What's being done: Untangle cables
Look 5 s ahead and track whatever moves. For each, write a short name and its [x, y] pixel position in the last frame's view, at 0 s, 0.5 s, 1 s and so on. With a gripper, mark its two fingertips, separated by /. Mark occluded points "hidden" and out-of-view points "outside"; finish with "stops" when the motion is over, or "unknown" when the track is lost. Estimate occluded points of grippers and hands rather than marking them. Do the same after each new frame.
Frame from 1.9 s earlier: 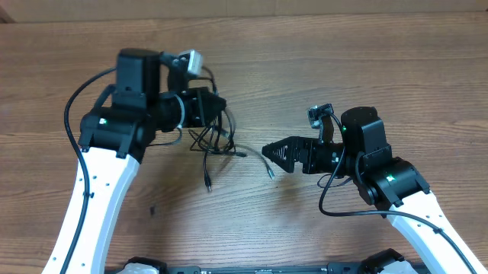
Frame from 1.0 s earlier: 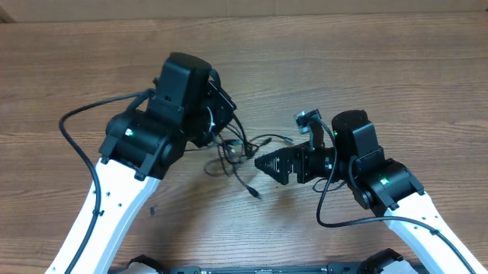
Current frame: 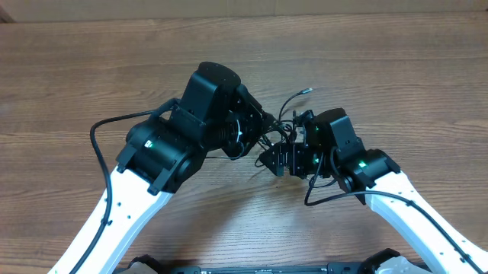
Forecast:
tangled black cables: [278, 135] [258, 131] [240, 150] [229, 162] [228, 162] [227, 161] [238, 167] [248, 163] [248, 168] [241, 178] [241, 178]
robot's left gripper: [271, 119]/[271, 119] [231, 131]/[231, 130] [204, 139]/[204, 139] [183, 141]/[183, 141] [187, 136]/[187, 136] [208, 129]/[208, 129] [220, 138]/[221, 138] [202, 141]/[202, 140] [139, 150]/[140, 146] [131, 184]/[144, 146] [149, 186]/[184, 150]
robot's right gripper: [262, 158]/[292, 156] [268, 154]/[298, 156] [271, 154]/[302, 158] [253, 157]/[278, 153] [239, 175]/[256, 160] [238, 171]/[254, 159] [252, 163]/[258, 161] [278, 159]/[282, 159] [296, 155]/[300, 156] [279, 152]/[311, 158] [275, 152]/[306, 158]

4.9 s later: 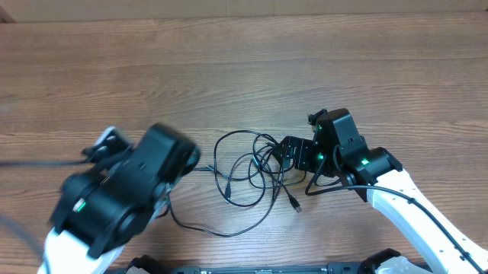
tangled black cables: [241, 178] [241, 178] [241, 177] [239, 177] [241, 171] [246, 172] [247, 173] [251, 174] [252, 174] [249, 186] [250, 190]
robot's left gripper: [142, 189]/[175, 150] [170, 166]/[209, 140] [178, 139]/[220, 128] [181, 137]/[224, 133] [184, 140]/[227, 135] [209, 142]/[248, 143] [227, 147]/[265, 154] [250, 146]/[281, 154] [216, 133]/[217, 133] [182, 125]/[195, 117] [165, 132]/[201, 109]
robot's right gripper: [275, 152]/[307, 158] [270, 159]/[301, 160] [277, 154]/[305, 155] [285, 162]/[285, 162] [280, 146]/[280, 146] [277, 141]/[277, 141] [272, 138]/[273, 138] [275, 135]/[276, 134] [273, 135]/[273, 135] [272, 139]/[272, 138] [264, 147]/[278, 136]

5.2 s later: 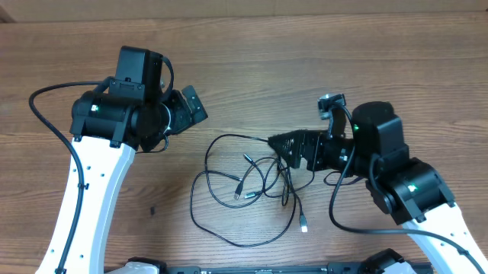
tangled black cables: [252, 187] [252, 187] [249, 190] [240, 200] [236, 201] [236, 195] [238, 169] [243, 157] [244, 154] stops
robot's left gripper: [165, 132]/[202, 110] [164, 133]/[202, 113] [164, 134]/[202, 115] [163, 135]/[202, 117] [163, 139]/[201, 120] [163, 139]/[201, 120] [163, 140]/[203, 123] [196, 134]/[231, 121] [214, 134]/[245, 124] [233, 131]/[259, 128] [241, 127]/[241, 127]
robot's right gripper: [273, 141]/[297, 140] [304, 146]/[336, 153] [287, 152]/[317, 155] [248, 168]/[277, 159] [241, 185]/[265, 175] [254, 182]/[254, 182] [246, 136]/[246, 136] [254, 132]/[254, 132] [252, 127]/[252, 127] stops

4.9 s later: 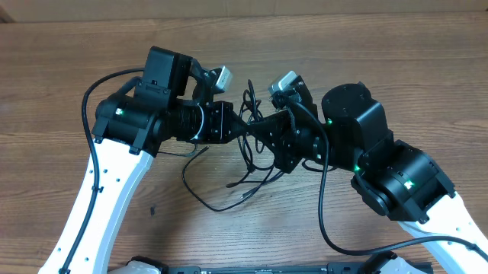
tangled black cables: [244, 152] [231, 151] [212, 156] [201, 159] [222, 152] [225, 151] [228, 152] [231, 154] [226, 167] [235, 167] [233, 167]
robot's left gripper: [245, 127]/[245, 127] [199, 132]/[199, 132] [166, 132]/[166, 132] [191, 127]/[192, 127] [218, 124]/[218, 124] [223, 123]/[223, 123] [221, 124]/[221, 124] [219, 125]/[219, 125] [233, 139]/[233, 139] [240, 143]/[240, 143] [239, 143]/[239, 143]
robot's right gripper: [250, 127]/[250, 127] [286, 119]/[286, 119] [314, 111]/[337, 109] [300, 116]/[346, 112] [271, 137]/[313, 120] [253, 141]/[275, 126] [261, 124]/[261, 124] [271, 124]/[277, 120] [263, 126]/[301, 104] [275, 121]/[291, 113] [266, 125]/[297, 110]

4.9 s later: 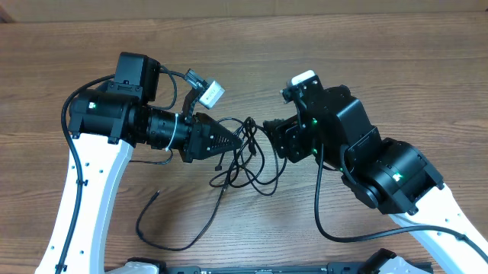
tangled black cables: [233, 167] [230, 166] [231, 163] [232, 161] [232, 161] [238, 160] [251, 156] [254, 152] [258, 148] [262, 144] [262, 144]
robot's left gripper: [240, 143]/[240, 143] [235, 141]/[235, 141] [240, 130]/[240, 130] [239, 131]/[239, 131] [239, 131]/[239, 131] [236, 130]/[236, 130] [228, 132]/[228, 132] [225, 134]/[226, 134] [238, 147]/[239, 147] [236, 149]/[236, 149] [228, 151]/[228, 151]
robot's right gripper: [267, 125]/[297, 110] [260, 127]/[290, 110] [258, 134]/[278, 122] [253, 130]/[277, 115] [267, 120]/[268, 120] [266, 111]/[266, 110] [285, 107]/[285, 107] [303, 103]/[303, 103] [308, 86]/[308, 86] [311, 80]/[311, 80] [326, 68]/[326, 68]

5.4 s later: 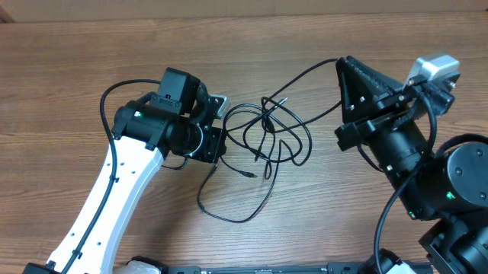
tangled black cables: [262, 143] [255, 149] [256, 151] [252, 152] [240, 155] [236, 155] stops
robot's left gripper: [223, 150]/[223, 150] [240, 138]/[240, 138] [250, 142]/[251, 142] [249, 160]/[249, 160] [210, 150]/[211, 149] [174, 157]/[211, 140] [150, 164]/[185, 140] [140, 166]/[174, 140] stops
robot's right gripper: [343, 62]/[346, 61] [327, 98]/[353, 91] [300, 112]/[341, 101] [275, 105]/[321, 88] [284, 97]/[326, 83] [270, 102]/[307, 87] [246, 122]/[274, 107] [212, 155]/[237, 138] [205, 148]/[229, 139] [203, 144]/[226, 137] [194, 153]/[215, 147]

